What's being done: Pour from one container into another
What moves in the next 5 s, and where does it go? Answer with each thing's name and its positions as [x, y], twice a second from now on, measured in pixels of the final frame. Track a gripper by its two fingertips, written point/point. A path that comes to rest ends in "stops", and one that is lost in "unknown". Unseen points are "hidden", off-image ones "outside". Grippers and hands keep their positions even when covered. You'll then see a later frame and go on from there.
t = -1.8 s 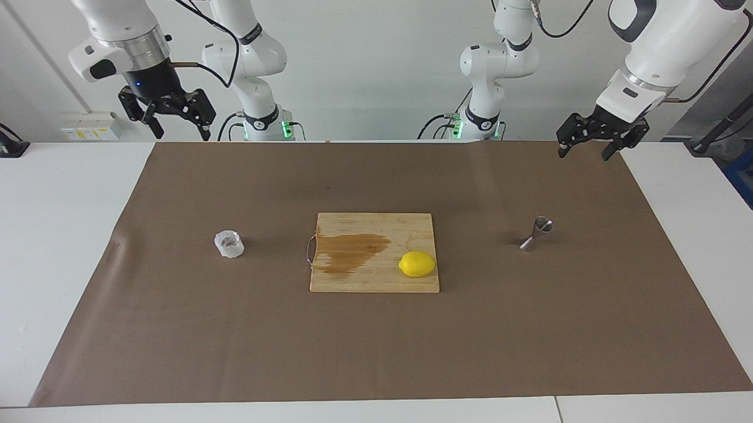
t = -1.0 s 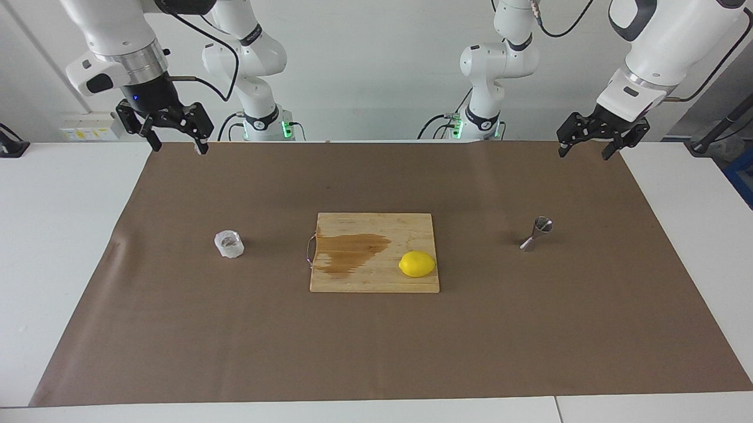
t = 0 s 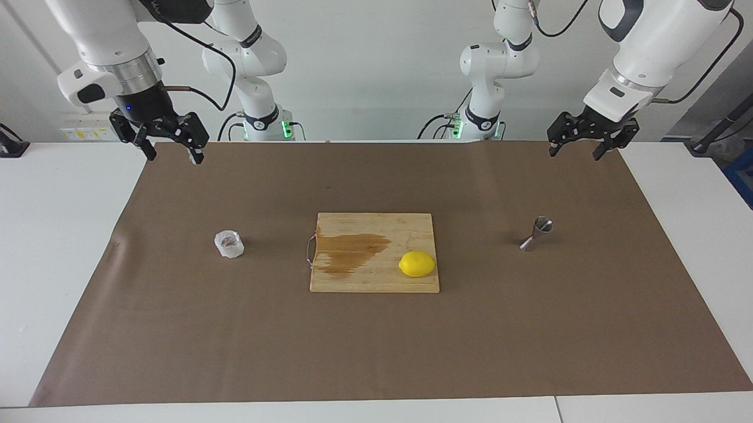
robot's left gripper: [556, 153]/[596, 156] [563, 151]/[601, 151] [560, 158]/[591, 155] [553, 187]/[575, 180] [548, 204]/[559, 190] [548, 212]/[549, 189] [554, 230]/[548, 205] [553, 233]/[545, 208] [550, 237]/[543, 212] stops

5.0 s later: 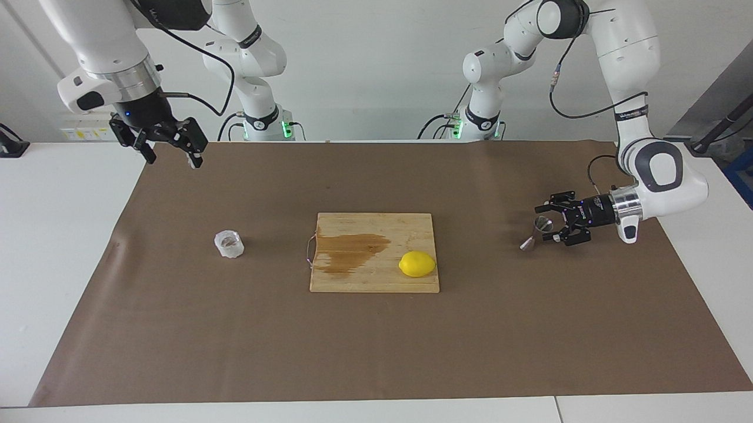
metal jigger: [537, 233] [537, 233] [535, 233] [534, 232] [524, 227] [501, 214] [463, 207] [414, 212] [372, 216] [356, 215] [353, 222]
robot's left gripper: [546, 238]/[538, 212] [543, 236]/[536, 215] [540, 234]/[535, 218] [539, 233]/[535, 219] [532, 229]/[529, 215] [508, 215]/[506, 200] [465, 199]/[464, 182] [408, 211]/[405, 194] [366, 216]/[360, 201] [352, 220]/[347, 206] [353, 223]/[348, 210]

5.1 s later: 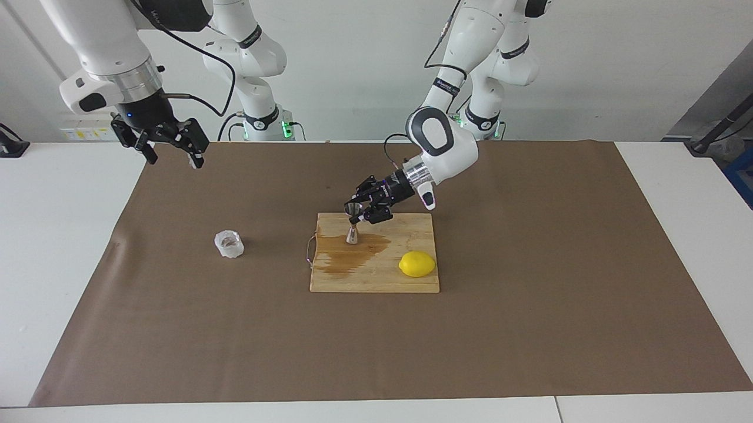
robot's left gripper: [353, 223]/[348, 210] [352, 223]/[347, 211] [359, 228]/[350, 205] [351, 221]/[343, 199] [344, 197]/[335, 174] [372, 198]/[369, 174] [414, 201]/[418, 178] [443, 205]/[457, 189] [463, 194]/[489, 189] [499, 183]/[532, 184] [543, 177]/[577, 175]
robot's right gripper: [155, 161]/[199, 165] [155, 161]/[199, 165] [155, 161]/[199, 165] [156, 161]/[199, 164] [159, 167]/[204, 164] [163, 179]/[206, 163] [177, 194]/[209, 171] [195, 217]/[212, 190] [205, 240]/[212, 212] [218, 251]/[222, 225] [226, 255]/[228, 229]

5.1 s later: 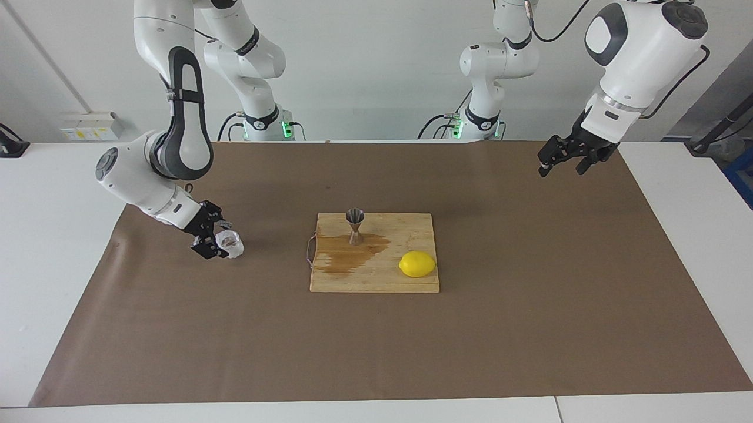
small clear glass: [229, 244] [233, 243] [233, 243] [233, 243] [233, 243] [234, 239] [246, 231] [259, 228] [280, 222] [314, 211] [330, 207]
robot's left gripper: [547, 171]/[581, 168] [561, 160]/[597, 157] stops
robot's right gripper: [230, 256]/[232, 231] [236, 260]/[239, 235] [235, 261]/[238, 235] [234, 261]/[237, 236] [238, 257]/[239, 243] [237, 253]/[240, 239] [251, 244]/[253, 229] [271, 241]/[272, 226] [301, 232]/[300, 217] [323, 224]/[320, 210] [333, 219]/[328, 205]

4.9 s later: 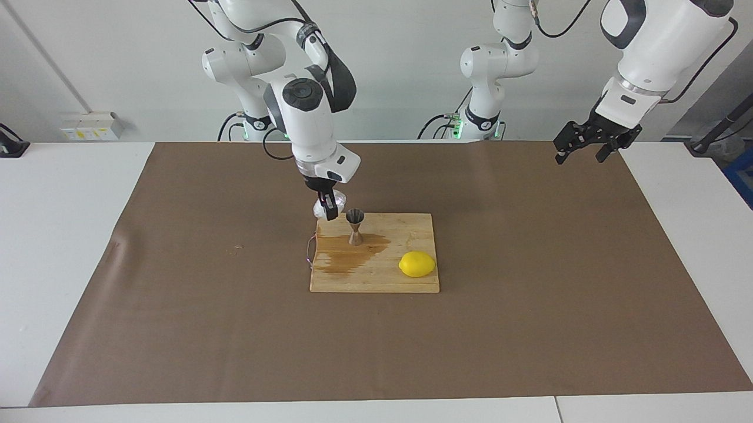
robot's right gripper: [332, 219]/[327, 205] [334, 225]/[330, 211] [338, 228]/[334, 214] stops

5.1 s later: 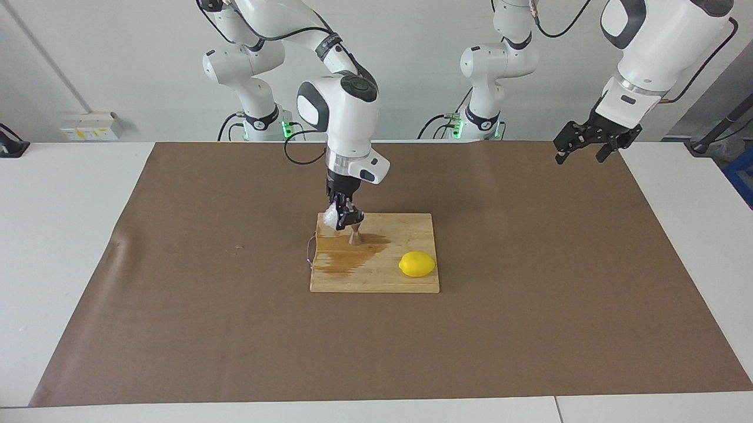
small clear glass: [338, 216] [337, 214] [337, 214] [316, 219] [280, 231] [257, 235] [237, 236] [230, 239] stops
robot's right gripper: [338, 229]/[333, 216] [340, 227]/[335, 214] [338, 228]/[334, 214] [319, 235]/[315, 220] [283, 247]/[280, 233] [251, 251]/[249, 238] [240, 250]/[238, 237] [233, 251]/[233, 235] [230, 253]/[231, 229] [218, 238]/[226, 212] [180, 216]/[204, 189]

